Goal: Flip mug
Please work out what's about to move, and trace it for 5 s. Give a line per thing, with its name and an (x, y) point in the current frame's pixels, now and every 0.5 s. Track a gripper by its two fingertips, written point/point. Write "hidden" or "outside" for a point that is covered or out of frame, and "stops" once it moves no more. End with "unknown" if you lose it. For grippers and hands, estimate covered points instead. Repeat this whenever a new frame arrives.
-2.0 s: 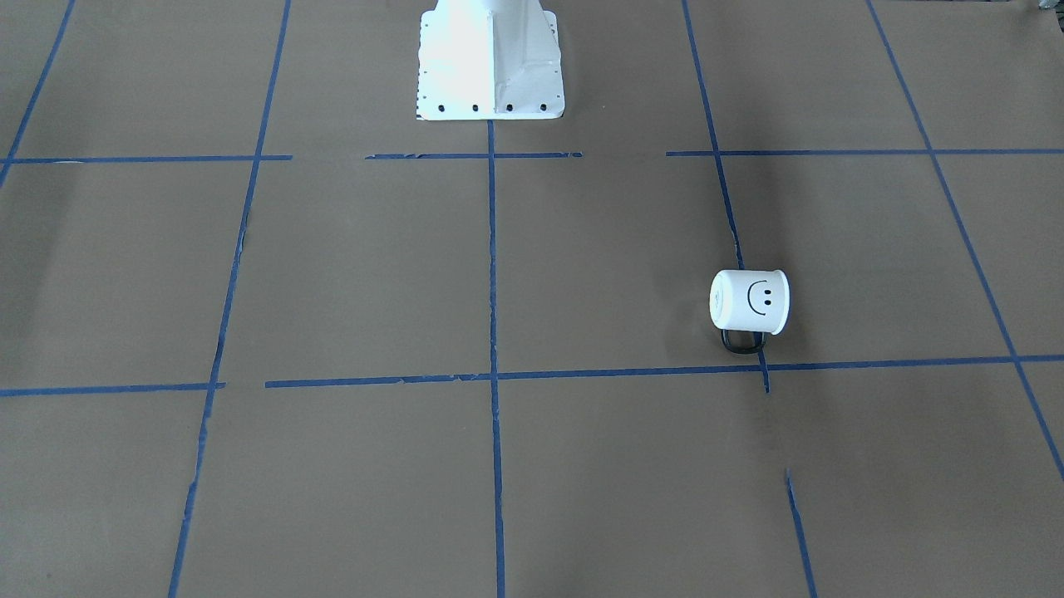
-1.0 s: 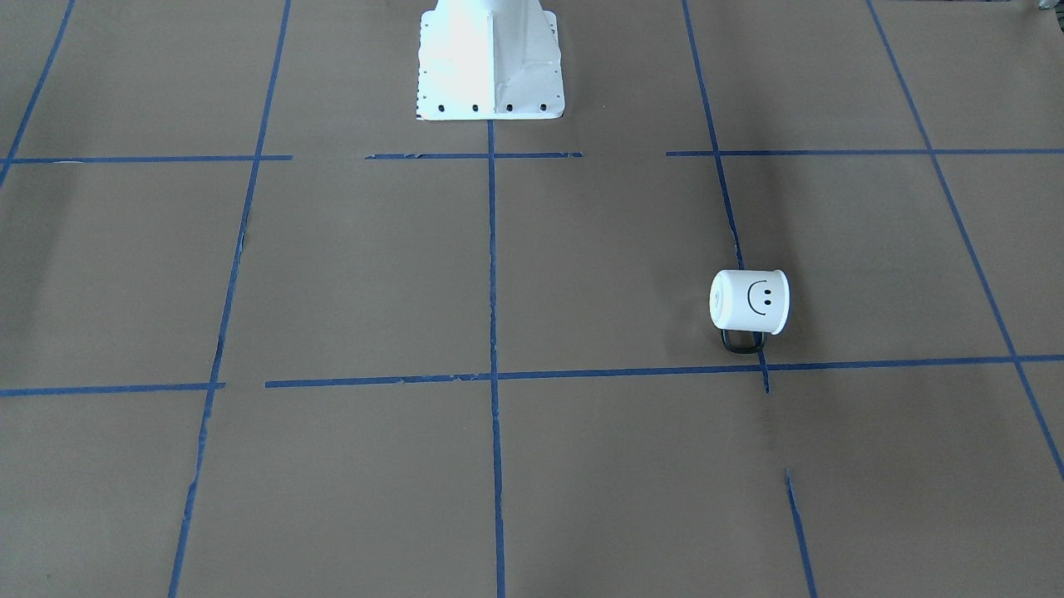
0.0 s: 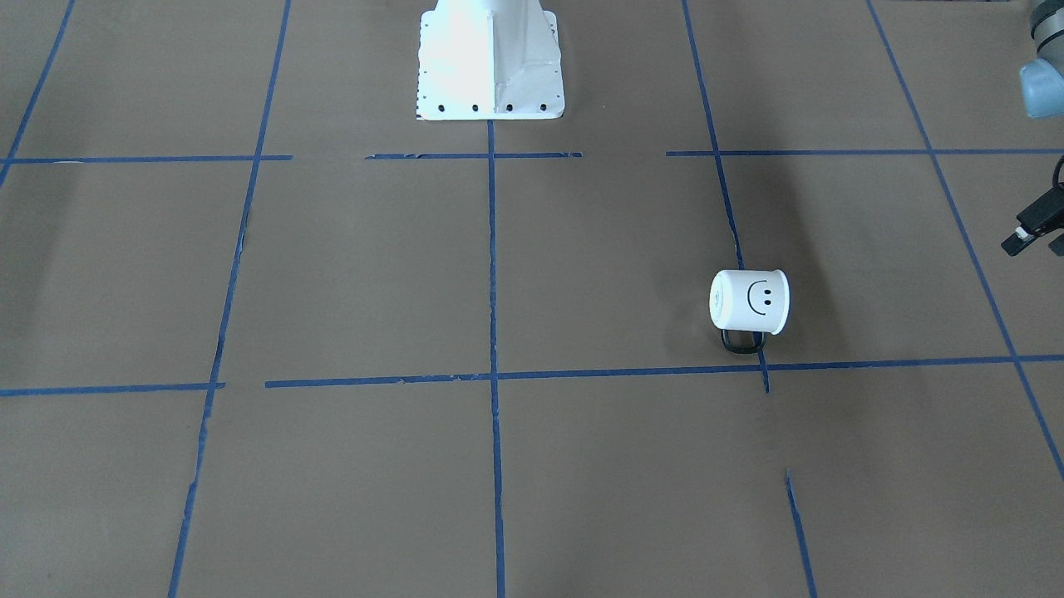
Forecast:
robot's left gripper: (1056, 250)/(1011, 250) (964, 290)/(932, 290) (913, 307)/(895, 299) (853, 315)/(839, 300) (815, 311)/(796, 292) (799, 306)/(780, 285) (789, 315)/(769, 295) (782, 317)/(763, 298) (769, 312)/(751, 294) (753, 304)/(742, 294) (752, 291)/(747, 285)

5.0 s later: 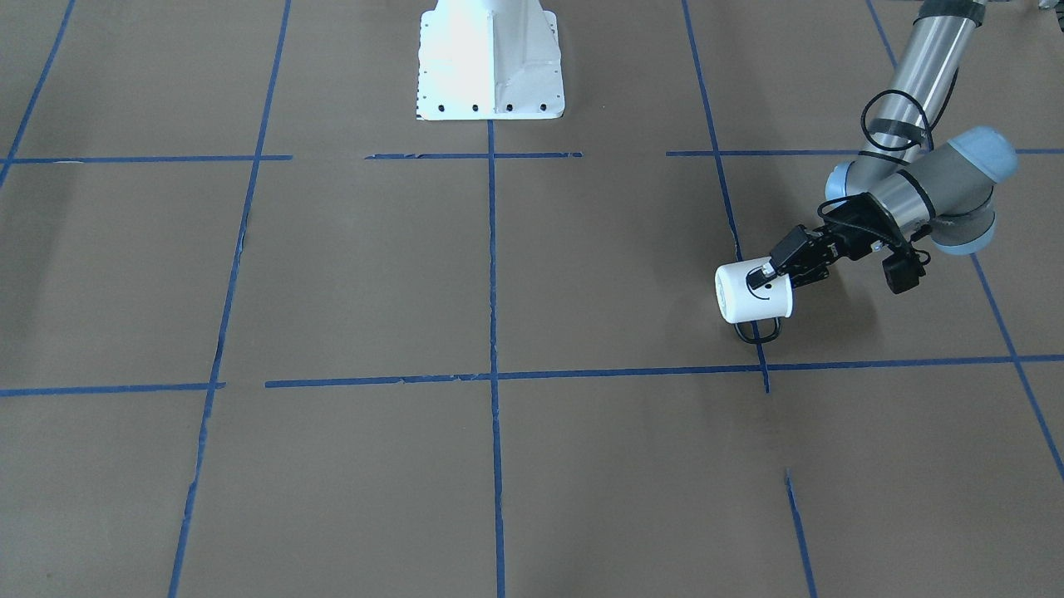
white smiley mug with black handle: (755, 294) (752, 290) (731, 295) (711, 300) (661, 299) (591, 292) (530, 284) (499, 275) (501, 281) (502, 287) (504, 291)
robot's left gripper: (752, 291)/(747, 285) (752, 275)/(751, 273) (744, 269)/(743, 267) (708, 287)/(707, 286) (646, 316)/(644, 316) (559, 324)/(556, 325) (499, 286)/(495, 287) (475, 291)/(471, 293) (480, 300)/(476, 301) stops

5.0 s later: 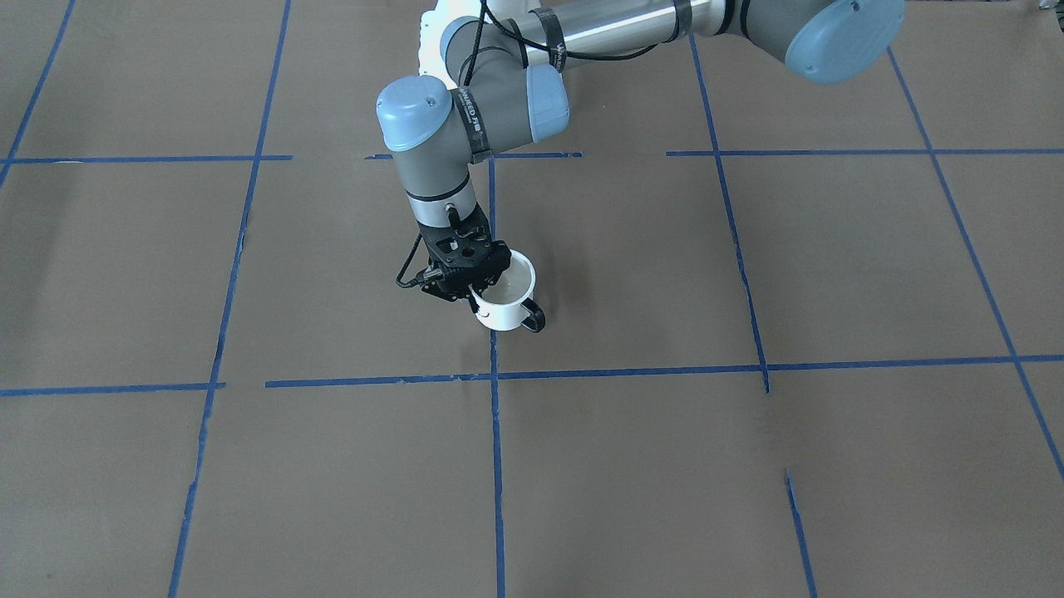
robot's left gripper: (480, 308)/(476, 309) (475, 309)/(471, 310) (469, 312)/(466, 313) (477, 310)/(459, 317) (491, 293)/(434, 313) (509, 292)/(445, 310) (625, 292)/(553, 301) (864, 315)/(785, 309) outside outside outside

